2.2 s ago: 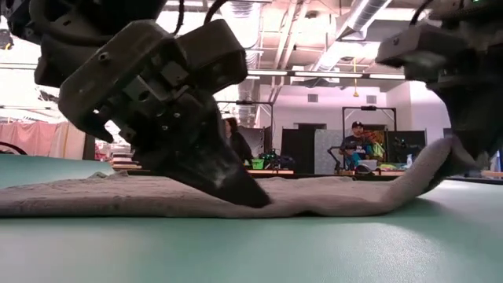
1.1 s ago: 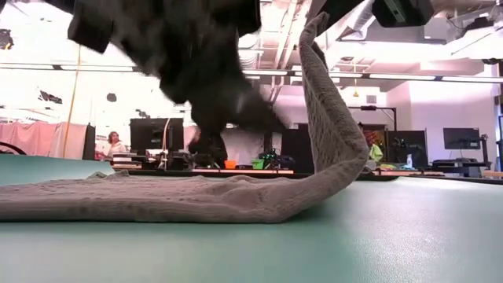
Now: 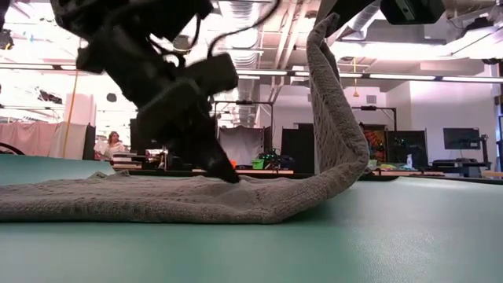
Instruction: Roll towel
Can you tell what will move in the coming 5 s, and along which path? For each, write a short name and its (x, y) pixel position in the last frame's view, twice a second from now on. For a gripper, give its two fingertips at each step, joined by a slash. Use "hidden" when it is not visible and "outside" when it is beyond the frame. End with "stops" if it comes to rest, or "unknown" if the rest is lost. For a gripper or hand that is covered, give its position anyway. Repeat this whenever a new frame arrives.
grey towel: (208, 193) (216, 193) (200, 187) (200, 187) (199, 187) (195, 187) (193, 186) (193, 183) (210, 182) (216, 179) (216, 179)
left gripper: (234, 183)/(239, 180) (248, 193)/(255, 189) (260, 191)/(265, 187) (213, 119)/(218, 116) (185, 162)/(191, 158) (173, 186)/(179, 182) (177, 192)/(183, 187) (184, 194)/(190, 189) (207, 186)/(213, 182) (214, 136)/(219, 132) (148, 109)/(152, 106)

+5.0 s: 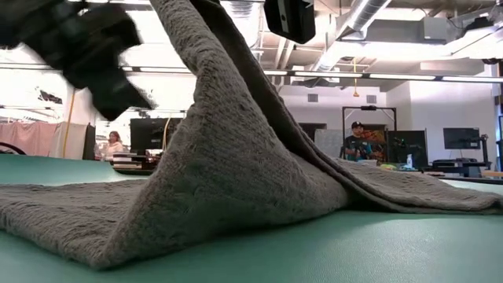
grey towel: (216, 179) (214, 176) (208, 170) (199, 167) (185, 167) (169, 167) (154, 167) (147, 172) (140, 177) (134, 178) (138, 182)
left gripper: (148, 109)/(152, 106) (120, 167)/(127, 164) (124, 183)/(130, 178) (126, 191)/(133, 187) (128, 190)/(134, 186) (96, 180)/(102, 175) (64, 169)/(70, 165) (55, 174)/(61, 169) (54, 177)/(60, 172) (49, 165)/(55, 160) (67, 61)/(73, 55)
right gripper: outside outside outside outside outside outside (69, 16)/(75, 28) (58, 35)/(65, 46) (46, 55)/(52, 67) (30, 52)/(36, 64) (33, 79)/(41, 90)

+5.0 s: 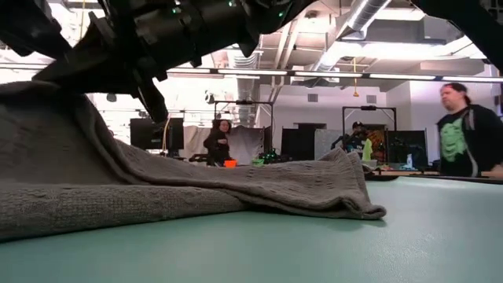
grey towel: (138, 182) (134, 181) (130, 179) (131, 184) (133, 188) (130, 189) (149, 195) (153, 197) stops
left gripper: (67, 61)/(73, 55) outside outside outside (31, 135)/(37, 130) (30, 140)/(35, 134) outside outside outside outside outside
right gripper: (33, 79)/(41, 90) (30, 71)/(37, 83) (25, 61)/(32, 75) (17, 79)/(25, 92) (8, 97)/(17, 109) (17, 92)/(25, 105) (5, 88)/(30, 114) (76, 53)/(94, 79) (245, 36)/(278, 63) (301, 138)/(361, 143) (288, 176)/(334, 195)

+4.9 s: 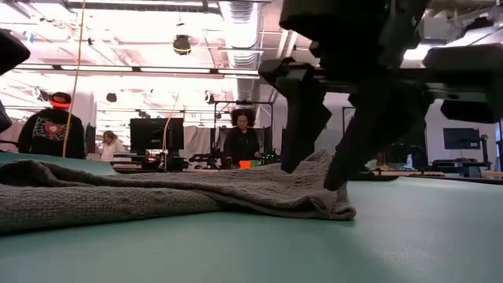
grey towel: (153, 197) (153, 197) (152, 197) (158, 192) (169, 184) (162, 183) (144, 189) (125, 195) stops
right gripper: (286, 171)/(329, 189) (298, 193)/(354, 219) (305, 189)/(332, 205) (282, 161)/(291, 169) (235, 120)/(242, 126) (221, 118)/(228, 122) (207, 120)/(215, 122) (193, 121)/(201, 122) (211, 47)/(231, 49) (179, 21)/(201, 26) (107, 41)/(124, 49)

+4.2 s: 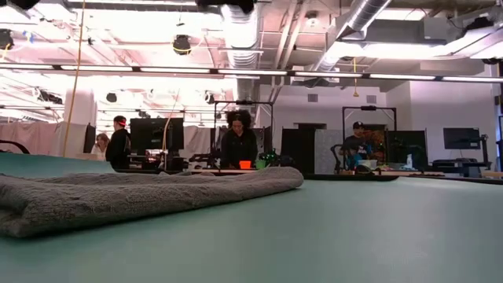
grey towel: (122, 196) (122, 196) (122, 196) (122, 196) (122, 196) (131, 200) (159, 206) (194, 210) (229, 214) (236, 215) (236, 215)
left gripper: outside outside outside outside outside outside outside outside (75, 103)/(82, 97) (114, 155)/(120, 150) (120, 180)/(127, 175)
right gripper: (222, 9)/(247, 13) (150, 29)/(170, 35) (78, 49)/(94, 58) (6, 69)/(17, 80) (26, 136)/(36, 144) (125, 196)/(137, 203) outside outside outside outside outside

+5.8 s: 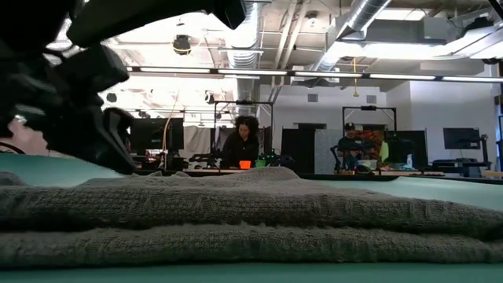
grey towel: (236, 218) (237, 219) (239, 220) (240, 220) (240, 220) (240, 220) (220, 193) (250, 170) (259, 168) (241, 163) (213, 183)
left gripper: (129, 175)/(136, 169) (131, 180)/(139, 174) (134, 185)/(141, 179) stops
right gripper: (68, 31)/(76, 45) (40, 55)/(61, 83) (13, 79)/(45, 122) (0, 102)/(33, 145) (0, 157)/(22, 186) (0, 212)/(12, 226) (0, 51)/(12, 71) (85, 37)/(99, 45) (119, 9)/(131, 13) outside outside

